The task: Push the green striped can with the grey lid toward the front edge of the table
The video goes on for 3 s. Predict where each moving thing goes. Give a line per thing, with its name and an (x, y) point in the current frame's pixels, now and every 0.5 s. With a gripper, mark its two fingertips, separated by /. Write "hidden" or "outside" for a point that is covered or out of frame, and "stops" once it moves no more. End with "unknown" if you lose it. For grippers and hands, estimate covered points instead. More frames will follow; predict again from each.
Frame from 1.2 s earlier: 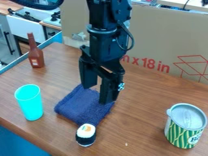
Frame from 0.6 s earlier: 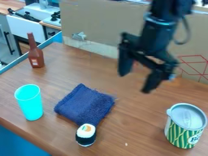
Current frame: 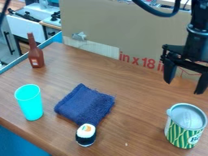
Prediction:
green striped can with grey lid: (185, 126) (185, 126) (185, 126) (172, 141) (162, 155) stops
black robot gripper: (168, 83)/(197, 94) (175, 88)/(201, 98) (174, 100)/(201, 110) (164, 126)/(192, 141) (156, 138)/(188, 153) (143, 106)/(172, 121) (130, 74)/(157, 90)

